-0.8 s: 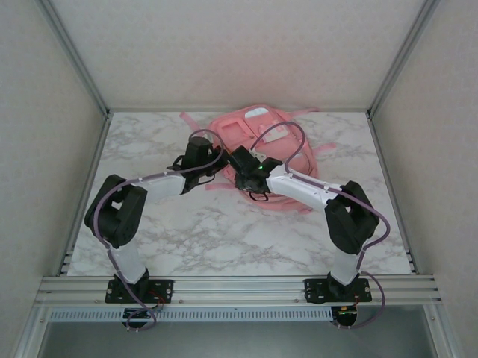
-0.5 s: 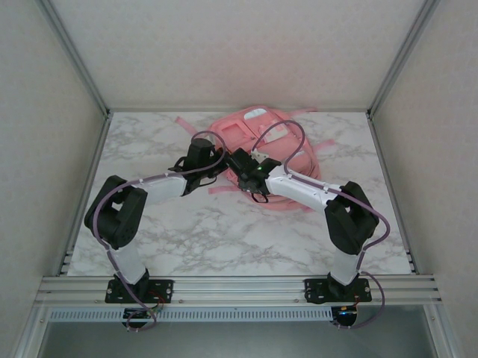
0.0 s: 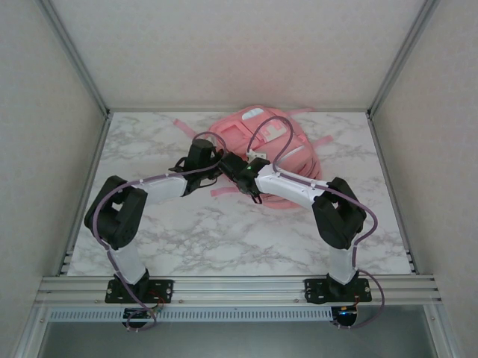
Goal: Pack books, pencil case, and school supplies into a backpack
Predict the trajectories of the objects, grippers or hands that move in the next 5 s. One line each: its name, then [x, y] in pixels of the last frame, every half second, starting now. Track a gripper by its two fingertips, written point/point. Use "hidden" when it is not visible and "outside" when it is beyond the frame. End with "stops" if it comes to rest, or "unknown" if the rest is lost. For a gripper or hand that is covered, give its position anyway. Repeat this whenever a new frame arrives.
pink backpack: [267, 155] [260, 153] [258, 152] [255, 150] [254, 150] [252, 149] [251, 149] [243, 151] [235, 153] [235, 156] [232, 153]
robot's left gripper: [233, 155]/[233, 155] [225, 154]/[225, 154] [221, 155]/[221, 155] [221, 153]/[221, 152] [219, 155]/[229, 145] [242, 167]/[247, 161] [245, 165]/[245, 164] [239, 165]/[239, 165] [220, 166]/[221, 166] [205, 159]/[205, 159] [188, 142]/[197, 136]
robot's right gripper: [256, 178]/[263, 179] [255, 178]/[256, 178] [261, 185]/[261, 185] [272, 179]/[272, 179] [263, 182]/[263, 181] [261, 185]/[261, 185] [276, 180]/[276, 180] [296, 161]/[296, 160] [281, 154]/[282, 154] [278, 168]/[278, 168] [284, 179]/[285, 179]

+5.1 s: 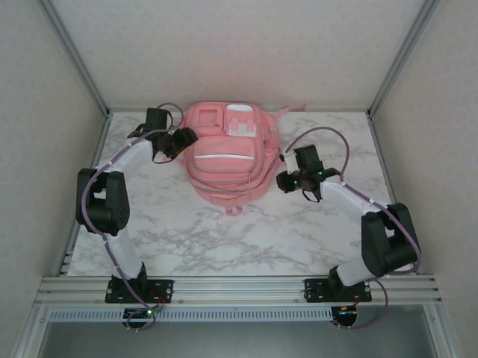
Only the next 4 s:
robot's left gripper: [185, 144]/[197, 136] [199, 161]/[212, 151] [215, 167]/[227, 155] [227, 173]/[230, 168] [228, 172]/[228, 172] [219, 176]/[227, 169] [156, 152]/[182, 144] [122, 171]/[148, 164] [126, 176]/[152, 170]
robot's right gripper: [280, 178]/[284, 177] [249, 177]/[258, 175] [253, 178]/[253, 178] [255, 178]/[255, 178] [266, 162]/[267, 162] [264, 156]/[269, 152] [291, 162]/[316, 156] [319, 170]/[345, 173] [322, 172]/[348, 177]

